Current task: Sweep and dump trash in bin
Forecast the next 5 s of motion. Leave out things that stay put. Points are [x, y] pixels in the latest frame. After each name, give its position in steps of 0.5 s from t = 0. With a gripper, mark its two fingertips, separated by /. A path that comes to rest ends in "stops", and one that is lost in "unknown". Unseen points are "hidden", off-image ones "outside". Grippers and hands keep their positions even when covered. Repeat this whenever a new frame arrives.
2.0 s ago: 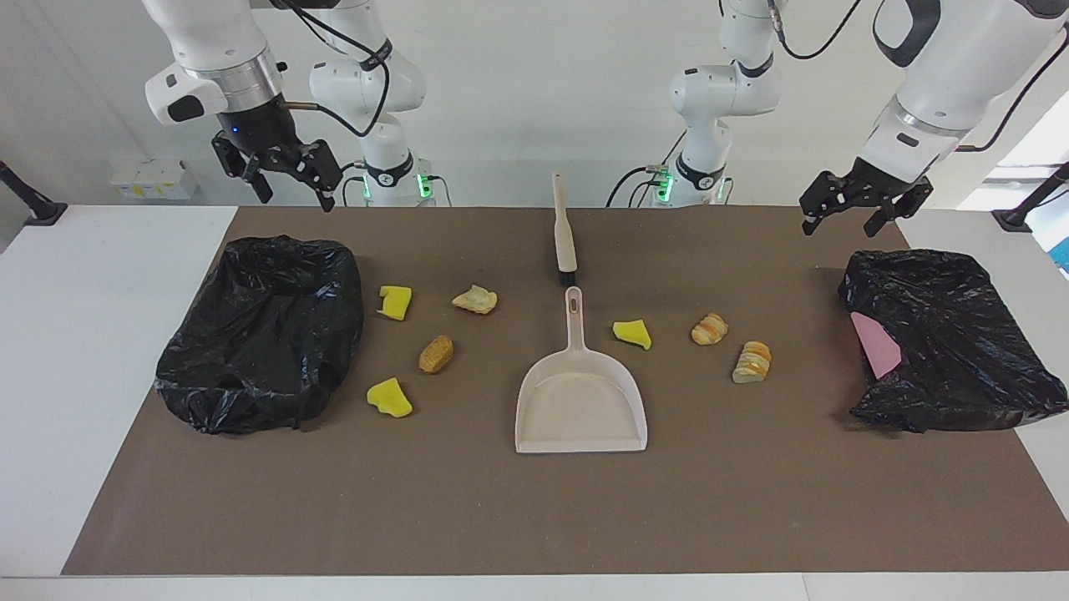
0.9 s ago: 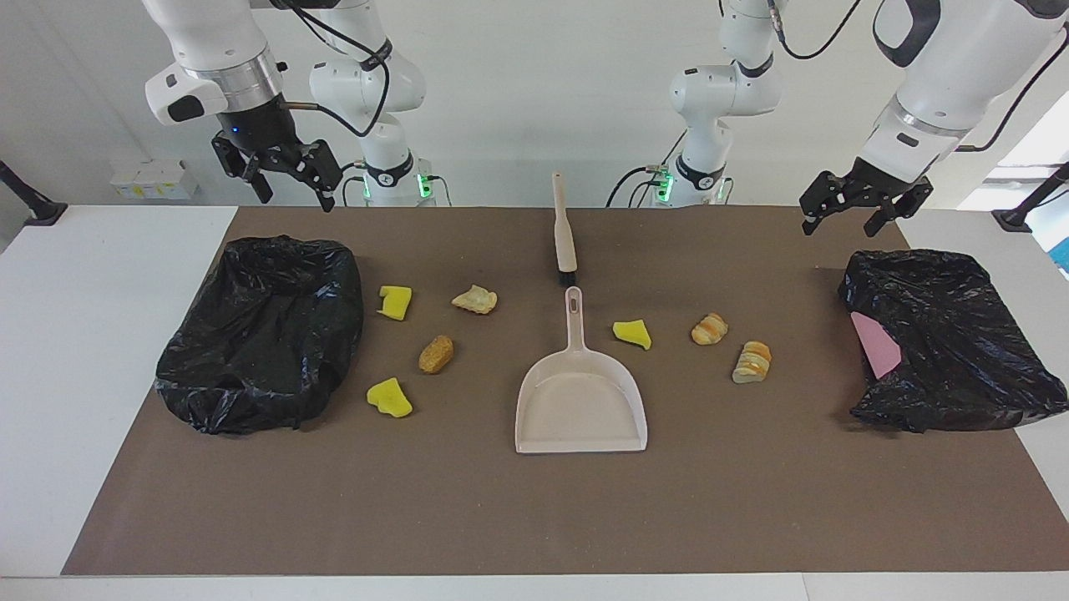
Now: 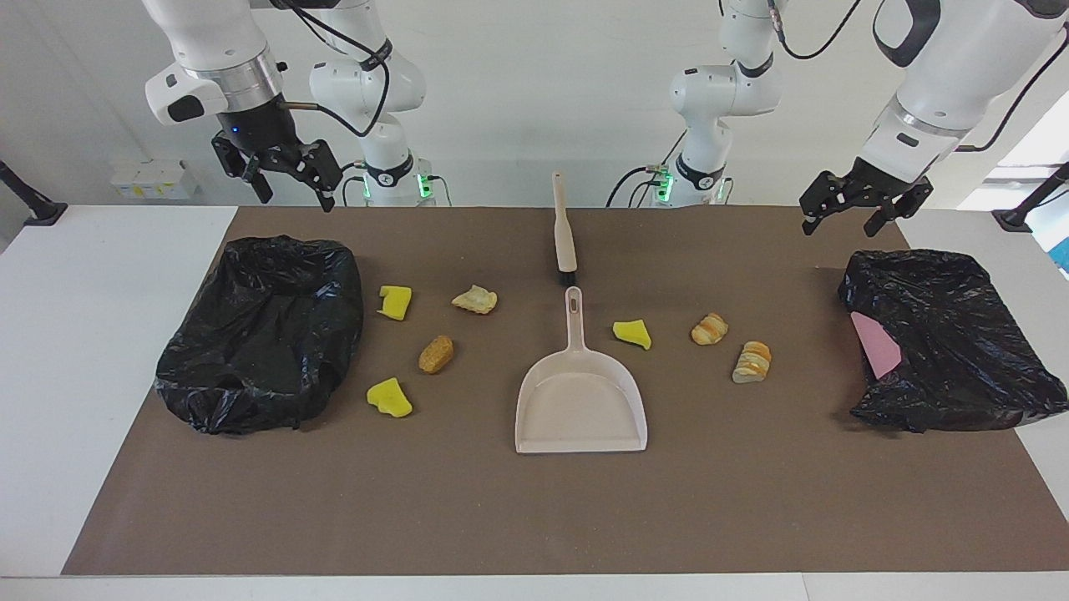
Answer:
robot's left gripper: [811, 231]/[868, 231] [811, 231]/[868, 231] [811, 231]/[868, 231] [809, 231]/[867, 232] [753, 234]/[808, 241] [684, 235]/[731, 246] [625, 231]/[665, 244] [563, 215]/[601, 226] [544, 202]/[580, 212] [547, 205]/[572, 211] [560, 215]/[571, 217]
robot's right gripper: [270, 199]/[327, 208] [270, 199]/[327, 208] [270, 200]/[328, 209] [311, 230]/[369, 236] [414, 282]/[470, 284] [486, 299]/[540, 299] [541, 314]/[590, 312] [554, 328]/[601, 325] [551, 327]/[594, 325] [561, 329]/[582, 328] [564, 329]/[579, 329]

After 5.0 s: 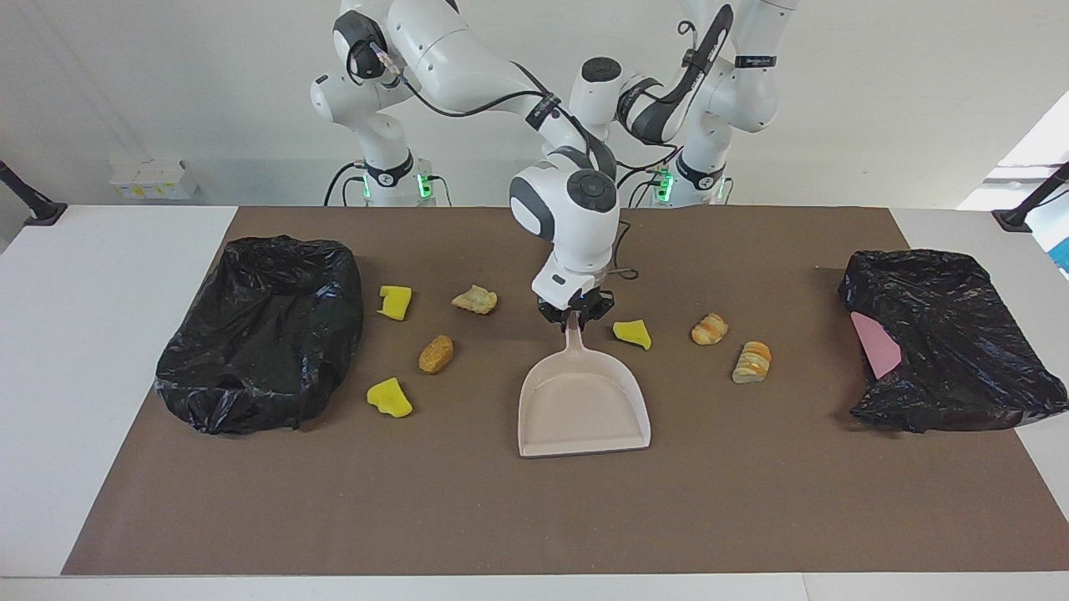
beige dustpan: [581, 396] [573, 397] [563, 378] [566, 364] [566, 353] [570, 345] [571, 344] [569, 340] [566, 335] [565, 331] [562, 326]
beige hand brush with black bristles: hidden [615, 272] [689, 293] [735, 310] [777, 326] [727, 339] [645, 325] [632, 309] [654, 296] [666, 278] [628, 283]
yellow sponge piece: [633, 334] [635, 334] [656, 345] [656, 346] [656, 346] [656, 346] [610, 329] [584, 321] [575, 316] [570, 312] [567, 308]
small croissant piece: [710, 329] [710, 329] [710, 329] [710, 329] [710, 329] [690, 326] [650, 313] [638, 309] [638, 309] [638, 309] [616, 313]
striped bread piece: [752, 362] [752, 362] [752, 362] [752, 362] [752, 362] [704, 373] [632, 367] [606, 358] [599, 352] [596, 346] [592, 341]
robot's left gripper: [560, 215]/[571, 216] [599, 240]/[610, 239] [665, 254]/[677, 252] [740, 270]/[752, 268] [763, 291]/[774, 289] [717, 305]/[729, 304] [629, 298]/[641, 299] [598, 290]/[610, 292] [625, 271]/[636, 269] [637, 253]/[646, 248] [606, 259]/[616, 257]
robot's right gripper: [564, 329]/[579, 329] [542, 329]/[557, 326] [503, 320]/[516, 312] [496, 324]/[504, 312] [494, 335]/[498, 322] stops

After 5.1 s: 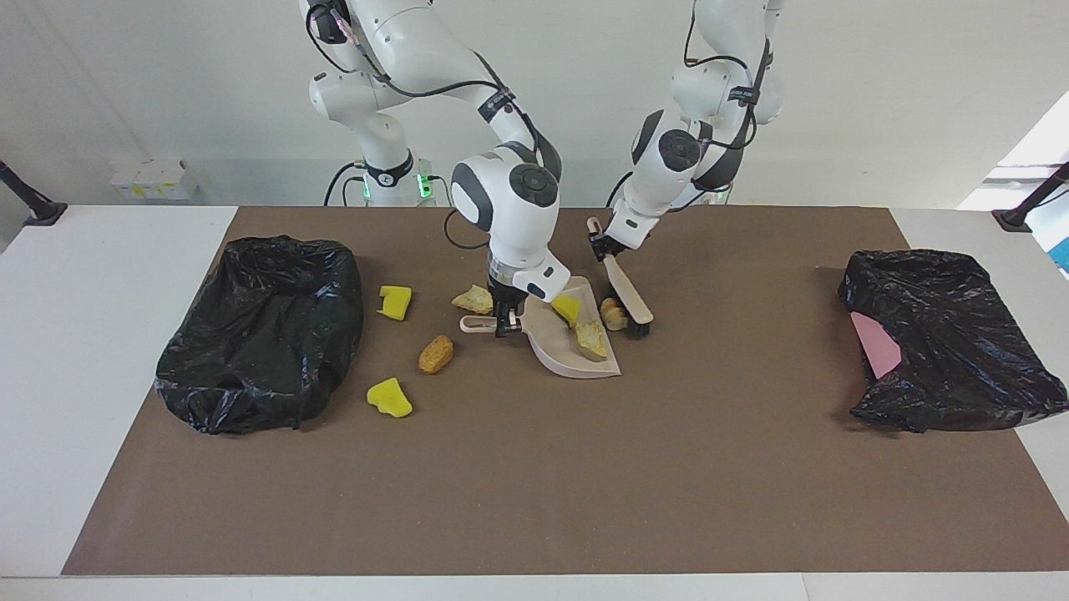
beige dustpan: [561, 326] [561, 326] [558, 328] [534, 331] [463, 316] [345, 297] [262, 284] [230, 285] [227, 281] [223, 263] [200, 247]
beige hand brush with black bristles: [621, 284] [590, 289] [616, 293] [607, 269] [583, 249] [574, 249] stops
yellow sponge piece: [566, 307] [545, 312] [542, 313] [520, 313] [450, 296] [339, 277] [262, 264] [236, 264] [253, 266] [293, 276] [291, 277]
small croissant piece: [613, 314] [572, 317] [570, 319] [549, 322] [482, 308] [372, 289] [295, 276] [267, 282] [278, 287] [311, 286] [312, 287]
striped bread piece: [591, 341] [573, 347] [570, 348] [547, 351] [473, 338] [355, 320] [274, 305] [248, 306] [258, 309] [284, 309] [276, 312]
robot's left gripper: [598, 259]/[608, 258] [570, 261]/[580, 261] [599, 265]/[610, 265] [584, 237]/[595, 236] [559, 220]/[569, 219] [552, 227]/[578, 223] [590, 262]/[629, 259] [648, 308]/[690, 307] [730, 305]/[777, 304] [788, 268]/[842, 267] [795, 264]/[850, 262]
robot's right gripper: [500, 335]/[497, 323] [499, 335]/[496, 322] [499, 335]/[496, 323] [471, 337]/[470, 324] [384, 315]/[385, 302] [256, 298]/[260, 284] [161, 277]/[166, 263] [139, 270]/[143, 257] [150, 257]/[154, 244] [153, 224]/[157, 210] [125, 191]/[131, 177]

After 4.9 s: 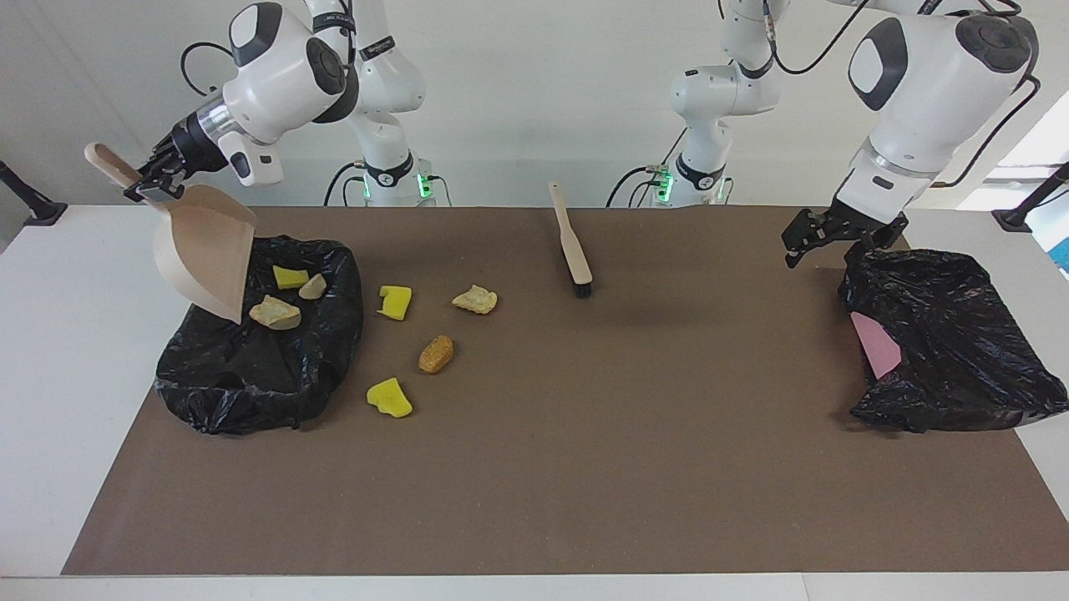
beige dustpan: [199, 244] [205, 263] [251, 290] [369, 336] [486, 378] [566, 397] [593, 407] stops
robot's left gripper: [793, 264]/[848, 262] [790, 262]/[846, 261] [797, 256]/[854, 256] [794, 255]/[851, 256] [792, 255]/[849, 256] [793, 255]/[850, 256] [791, 255]/[848, 256] [791, 254]/[848, 255] [790, 255]/[846, 257] [765, 275]/[822, 279] [691, 318]/[745, 324]
robot's right gripper: [130, 195]/[135, 181] [112, 188]/[118, 175] [163, 234]/[175, 222] [290, 263]/[306, 254] [445, 306]/[462, 301] [549, 329]/[566, 328] [584, 335]/[599, 336] [580, 340]/[595, 340] [570, 334]/[601, 336] [552, 243]/[598, 243] [546, 203]/[585, 198]

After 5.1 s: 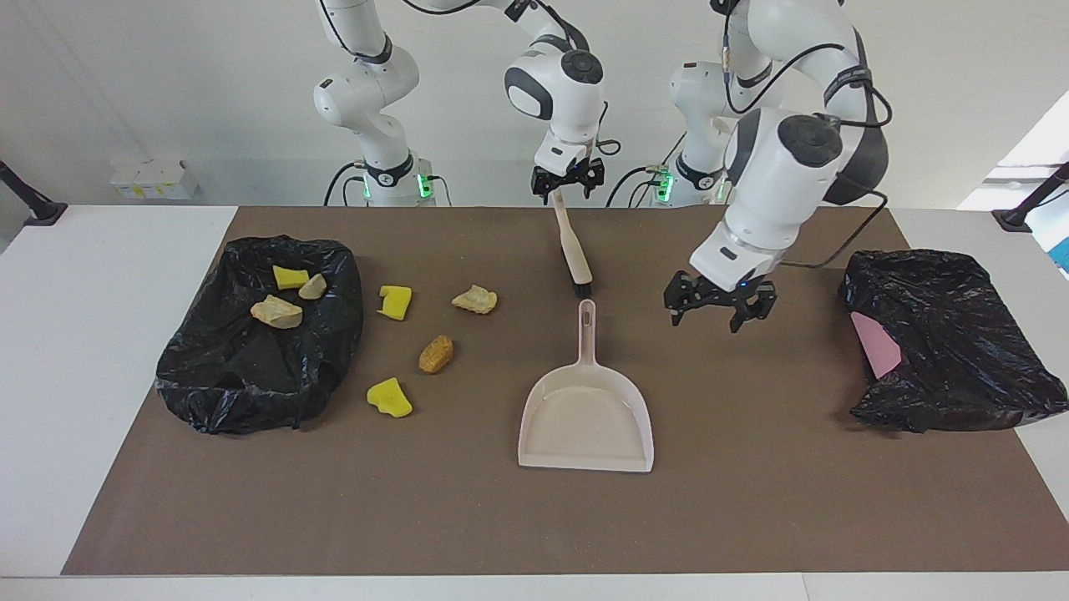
beige dustpan: [586, 409] [586, 409] [586, 409] [588, 411] [626, 394] [639, 361] [625, 326] [594, 299] [577, 296] [568, 298] [569, 304]
beige hand brush with black bristles: [571, 247] [571, 247] [571, 247] [571, 244] [506, 240] [436, 245] [393, 250] [379, 264] [422, 288] [490, 295] [512, 289]
yellow sponge piece: [394, 302] [394, 302] [394, 302] [394, 302] [394, 302] [394, 302] [394, 302] [394, 302] [439, 318] [510, 325] [541, 324]
pale bread chunk: [476, 300] [476, 300] [476, 300] [476, 300] [476, 300] [476, 300] [476, 300] [476, 300] [476, 300] [515, 293] [535, 290]
robot's left gripper: [677, 323]/[731, 329] [595, 339]/[644, 345] [566, 340]/[610, 345] [583, 345]/[598, 346] [629, 336]/[645, 338] [677, 293]/[691, 302] [684, 280]/[692, 292] [650, 269]/[656, 281] [631, 265]/[637, 276] [623, 269]/[628, 280] [620, 275]/[626, 286]
robot's right gripper: [547, 203]/[585, 197] [544, 209]/[579, 203] [552, 211]/[569, 208] [554, 207]/[564, 206] [510, 196]/[521, 196] [445, 198]/[456, 202] [402, 208]/[412, 214] [391, 220]/[402, 224] [429, 240]/[440, 243] [496, 245]/[507, 246] [517, 235]/[528, 236]

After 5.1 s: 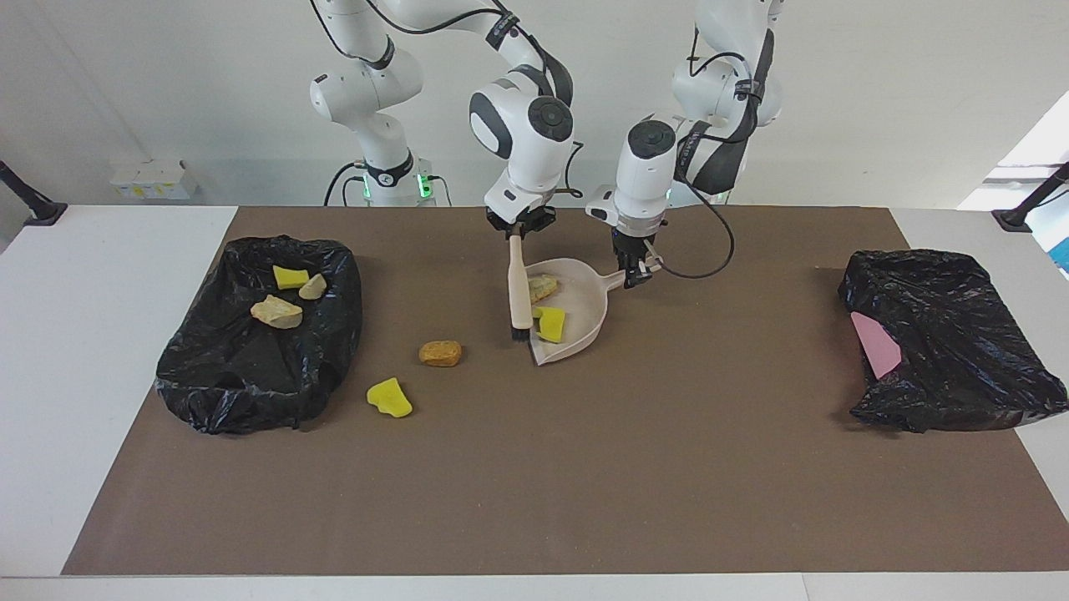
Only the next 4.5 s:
beige dustpan: [570, 305] [572, 313] [566, 312] [561, 308] [558, 305] [558, 306] [563, 310] [598, 322] [631, 322] [675, 316]
beige hand brush with black bristles: [518, 287] [449, 348] [370, 397] [375, 389] [445, 353] [510, 321] [535, 312] [541, 304] [544, 290] [553, 262]
yellow sponge piece: [550, 324] [558, 334] [558, 334] [554, 330] [554, 327] [561, 327] [583, 328] [616, 339] [648, 343] [695, 340]
pale bread chunk: [541, 289] [545, 297] [539, 299] [536, 297] [537, 293] [543, 290] [550, 288] [586, 294] [616, 293] [658, 284]
brown bread nugget: [441, 352] [441, 352] [441, 352] [442, 352] [470, 336] [530, 308] [555, 303] [582, 311] [612, 311] [656, 304]
yellow sponge piece: [389, 397] [389, 397] [390, 397] [401, 394] [468, 362] [533, 333] [561, 326] [578, 339] [610, 339] [657, 334]
robot's left gripper: [622, 277]/[628, 287] [630, 283]/[636, 293] [616, 273]/[624, 282] [612, 268]/[620, 277] [609, 266]/[617, 276] [610, 268]/[617, 278] [619, 279]/[625, 290] [658, 294]/[664, 306] [691, 303]/[697, 315] [737, 298]/[743, 311]
robot's right gripper: [509, 237]/[521, 237] [438, 288]/[451, 289] [360, 332]/[374, 334] [366, 326]/[379, 326] [428, 295]/[440, 293] [483, 271]/[494, 268] [507, 265]/[517, 261] [511, 257]/[522, 254] [511, 250]/[523, 247] [529, 225]/[541, 224]

